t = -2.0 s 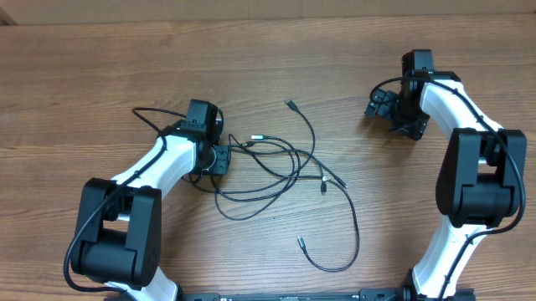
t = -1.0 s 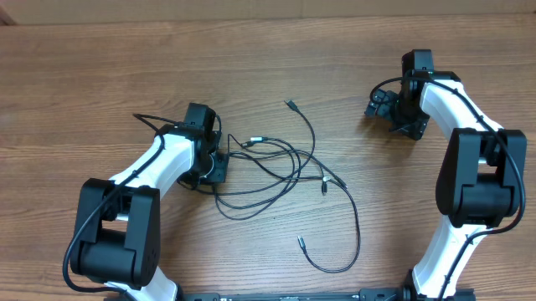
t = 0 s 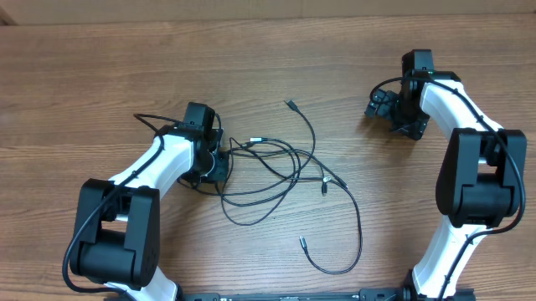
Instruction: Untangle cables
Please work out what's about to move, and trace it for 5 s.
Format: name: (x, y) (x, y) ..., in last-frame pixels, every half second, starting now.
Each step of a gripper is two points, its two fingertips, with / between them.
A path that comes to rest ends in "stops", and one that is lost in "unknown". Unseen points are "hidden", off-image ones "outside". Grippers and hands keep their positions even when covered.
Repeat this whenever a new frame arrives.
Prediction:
black cable with silver plugs: (288, 195) (290, 195) (293, 194) (291, 192) (281, 183) (275, 186) (259, 169) (263, 163) (265, 152) (250, 115) (219, 77)
thin black cable with white tag: (272, 169) (274, 169) (276, 168) (275, 168) (274, 167) (268, 166) (253, 152) (253, 153) (254, 153) (249, 154) (245, 153)
robot's left gripper: (218, 177)/(218, 177) (231, 171)/(231, 171) (233, 173)/(233, 173) (220, 174)/(220, 174) (202, 179)/(203, 178) (194, 173)/(194, 173) (189, 126)/(189, 126) (211, 127)/(211, 127) (235, 115)/(235, 115) (218, 69)/(218, 69) (183, 38)/(184, 38)
robot's right gripper: (370, 115)/(402, 131) (370, 115)/(402, 131) (370, 115)/(402, 131) (370, 115)/(402, 131) (370, 115)/(402, 131) (370, 115)/(402, 131) (370, 115)/(402, 131) (369, 114)/(401, 130) (330, 124)/(357, 144) (286, 146)/(316, 153) (276, 147)/(306, 149)

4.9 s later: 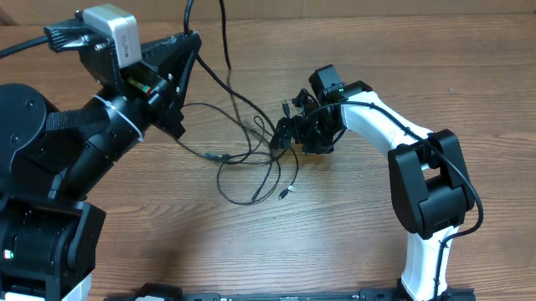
black cable with silver plugs: (224, 75) (197, 85) (192, 110) (189, 132) (175, 148) (160, 161) (156, 168) stops
robot's left gripper: (191, 38)/(192, 38) (147, 40)/(147, 40) (145, 80)/(146, 80) (148, 123)/(148, 123) (123, 142)/(124, 142) (98, 181)/(98, 181) (99, 219)/(114, 204) (94, 188)/(117, 161) (143, 161)/(160, 142) (201, 141)/(218, 129) (242, 143)/(257, 140)
robot's right gripper: (274, 147)/(303, 149) (282, 146)/(314, 147) (293, 140)/(327, 138) (294, 136)/(328, 133) stops

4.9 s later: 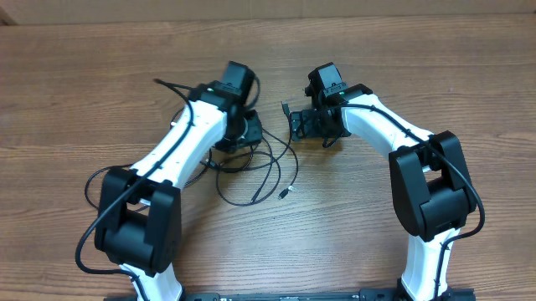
black cable with silver plugs: (153, 169) (153, 169) (153, 169) (148, 163) (134, 162) (95, 174) (102, 168) (109, 162) (110, 151) (104, 131) (92, 123)
robot's left gripper: (239, 142)/(253, 138) (239, 142)/(254, 139) (240, 151)/(251, 149) (229, 139)/(229, 139) (170, 126)/(170, 125) (103, 155)/(113, 147) (93, 172)/(121, 148) (128, 198)/(148, 171) (144, 173)/(144, 172) (138, 133)/(138, 132) (93, 121)/(93, 121)

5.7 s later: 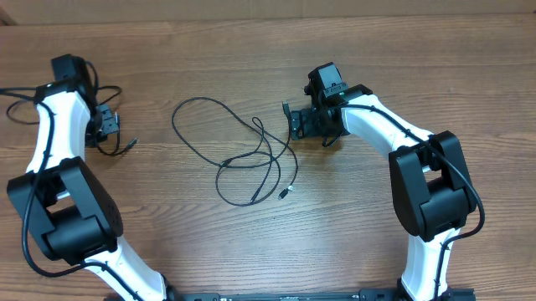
black cable with silver plugs: (74, 117) (92, 111) (89, 112) (75, 112) (91, 103) (97, 99) (99, 112) (99, 112) (97, 114) (88, 122) (88, 122)
robot's left gripper: (98, 139)/(98, 138) (113, 135)/(113, 135) (76, 147)/(76, 147) (62, 143)/(62, 142) (85, 126)/(85, 126) (74, 125)/(88, 123) (71, 128)/(97, 123) (117, 143)/(117, 143) (96, 175)/(100, 173) (80, 182)/(80, 182) (109, 151)/(109, 151)

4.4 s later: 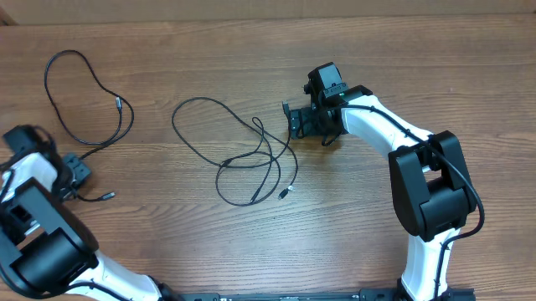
black cable with silver plugs: (88, 122) (88, 122) (88, 122) (88, 122) (86, 123) (85, 124) (85, 124) (83, 124) (78, 127) stops
robot's left gripper: (78, 185)/(79, 184) (99, 152)/(99, 152) (161, 181)/(161, 181) (154, 198)/(154, 198) (89, 191)/(89, 191) (80, 187)/(80, 187) (98, 184)/(99, 184) (67, 190)/(67, 190) (51, 189)/(51, 189) (50, 185)/(50, 185) (118, 157)/(120, 155)

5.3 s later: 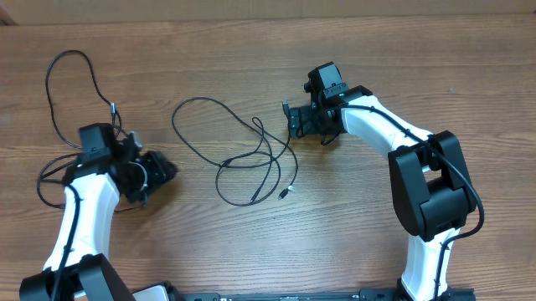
robot's left gripper: (161, 182)/(177, 169) (168, 192)/(197, 171) (164, 193)/(194, 172) (164, 193)/(194, 172) (163, 193)/(194, 173) (163, 194)/(193, 173) (163, 194)/(193, 173) (163, 193)/(193, 173) (181, 179)/(208, 161) (225, 164)/(257, 162) (228, 145)/(265, 150)
robot's right gripper: (292, 127)/(325, 125) (292, 127)/(325, 125) (289, 127)/(322, 125) (288, 131)/(321, 129) (295, 140)/(305, 140) (299, 140)/(299, 140) (298, 146)/(303, 146) (289, 140)/(320, 144) (292, 137)/(322, 143) (291, 132)/(320, 138) (290, 130)/(319, 135)

